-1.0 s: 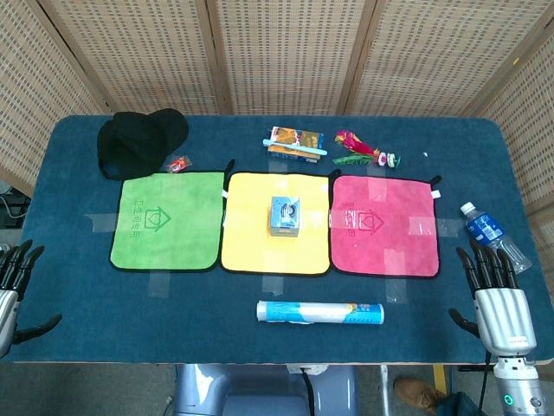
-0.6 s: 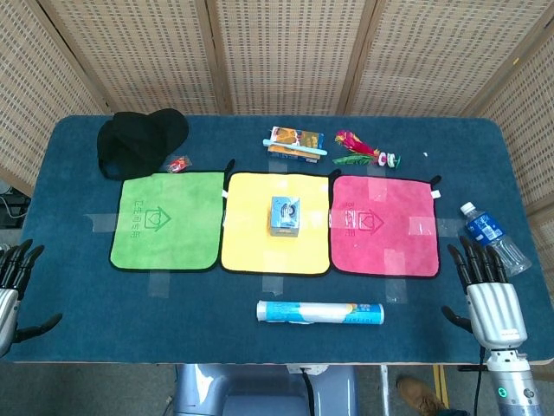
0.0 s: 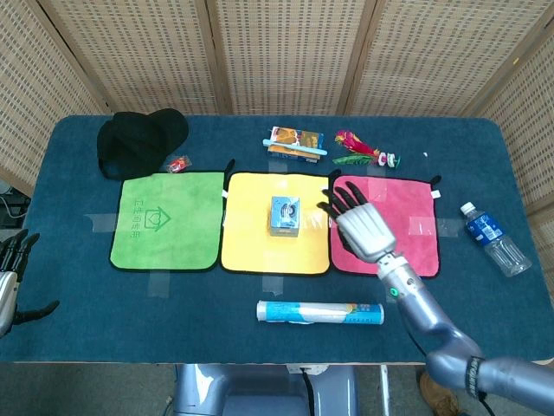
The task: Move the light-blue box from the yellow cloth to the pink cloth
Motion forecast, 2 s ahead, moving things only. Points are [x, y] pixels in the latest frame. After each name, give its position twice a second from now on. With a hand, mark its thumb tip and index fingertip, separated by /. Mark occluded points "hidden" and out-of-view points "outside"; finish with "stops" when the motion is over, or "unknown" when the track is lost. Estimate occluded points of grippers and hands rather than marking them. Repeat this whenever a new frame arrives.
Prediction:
light-blue box: [285, 217] [285, 217] [285, 217] [317, 216] [370, 218]
left robot hand: [59, 302]/[39, 234] [57, 295]/[37, 229] [57, 292]/[37, 227] [62, 294]/[44, 229] [69, 298]/[55, 232]
right robot hand: [340, 236]/[318, 205] [281, 230]/[258, 208] [269, 230]/[249, 220] [300, 229]/[280, 219] [354, 232]/[335, 223]

